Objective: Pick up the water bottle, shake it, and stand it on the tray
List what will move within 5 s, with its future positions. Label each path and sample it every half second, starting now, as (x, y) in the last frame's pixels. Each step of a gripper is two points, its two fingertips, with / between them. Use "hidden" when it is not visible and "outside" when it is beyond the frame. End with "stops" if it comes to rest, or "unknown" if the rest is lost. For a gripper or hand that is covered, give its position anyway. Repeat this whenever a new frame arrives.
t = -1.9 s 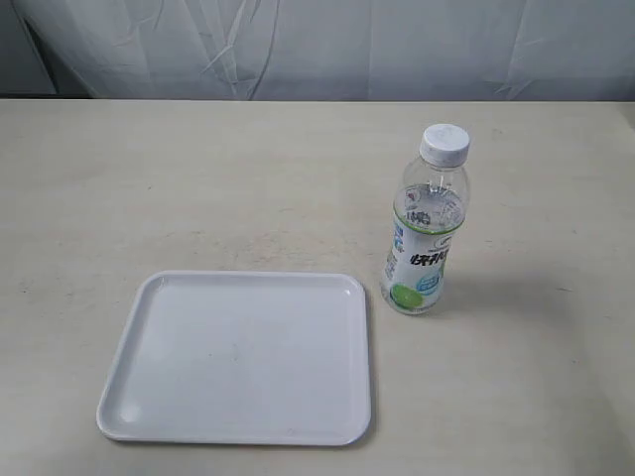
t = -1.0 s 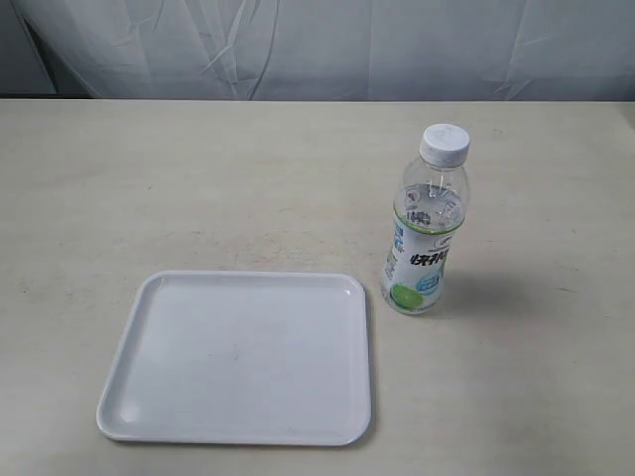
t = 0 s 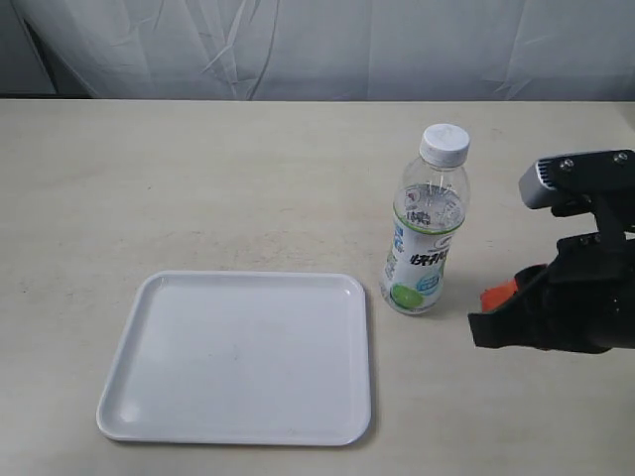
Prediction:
clear water bottle with white cap: (426, 226) (426, 226) (426, 226) (421, 223) (413, 197) (430, 141) (387, 150) (417, 106) (427, 100) (385, 91) (308, 81)
robot's right gripper: (486, 303)/(498, 299) (418, 285)/(510, 260) (397, 260)/(482, 239) (364, 256)/(444, 230) (381, 251)/(430, 238) (369, 187)/(428, 167) (336, 206)/(396, 177) (348, 149)/(411, 135) (327, 162)/(392, 134) (266, 134)/(339, 105) (255, 186)/(324, 150)

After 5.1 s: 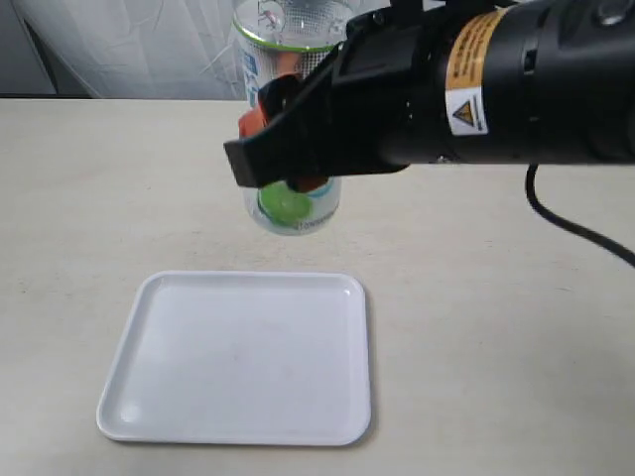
clear water bottle with white cap: (293, 79) (289, 152) (297, 199) (283, 203) (254, 183) (241, 173) (260, 193) (281, 219) (268, 171) (266, 138) (268, 133)
robot's right gripper: (240, 145)/(314, 111) (224, 146)/(299, 112) (232, 101)/(313, 69) (179, 192)/(256, 154) (212, 215)/(278, 179) (253, 239)/(314, 208) (269, 208)/(334, 179) (255, 269)/(316, 232) (241, 274)/(303, 235) (221, 254)/(286, 211) (290, 155)/(360, 124)

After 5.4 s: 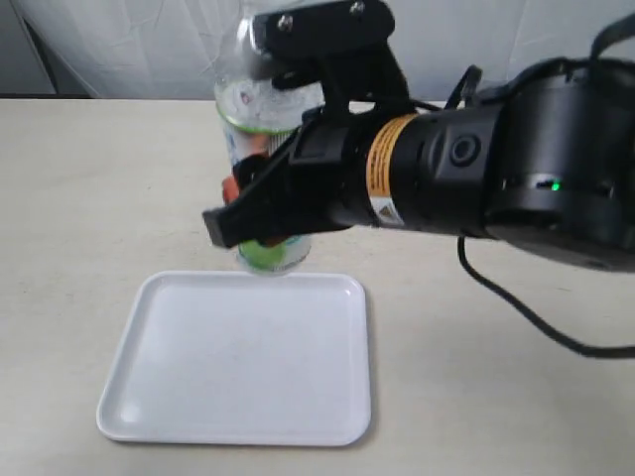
clear water bottle with white cap: (270, 129) (207, 252) (197, 254) (200, 275) (213, 274) (219, 271) stops
robot's right gripper: (218, 199)/(284, 167) (172, 307)/(224, 265) (173, 299)/(217, 248) (189, 321)/(224, 266) (191, 325)/(229, 274) (209, 332)/(265, 278) (239, 357)/(291, 301) (333, 344)/(334, 343) (534, 256)/(534, 256) (548, 253)/(549, 253) (633, 205)/(633, 205)

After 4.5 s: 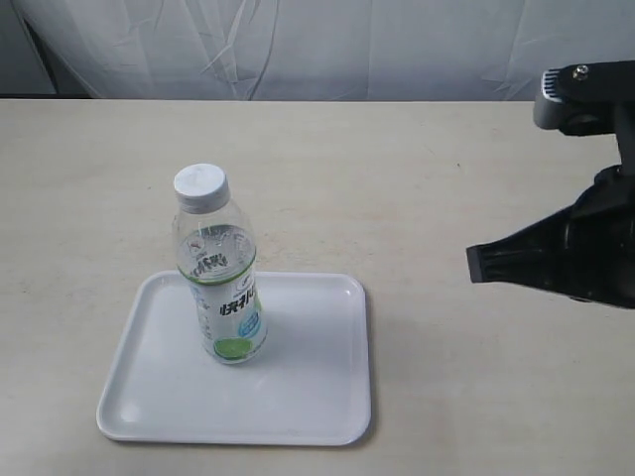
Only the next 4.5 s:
robot's right gripper: (548, 253)/(549, 253) (633, 205)/(633, 205) outside outside outside stops

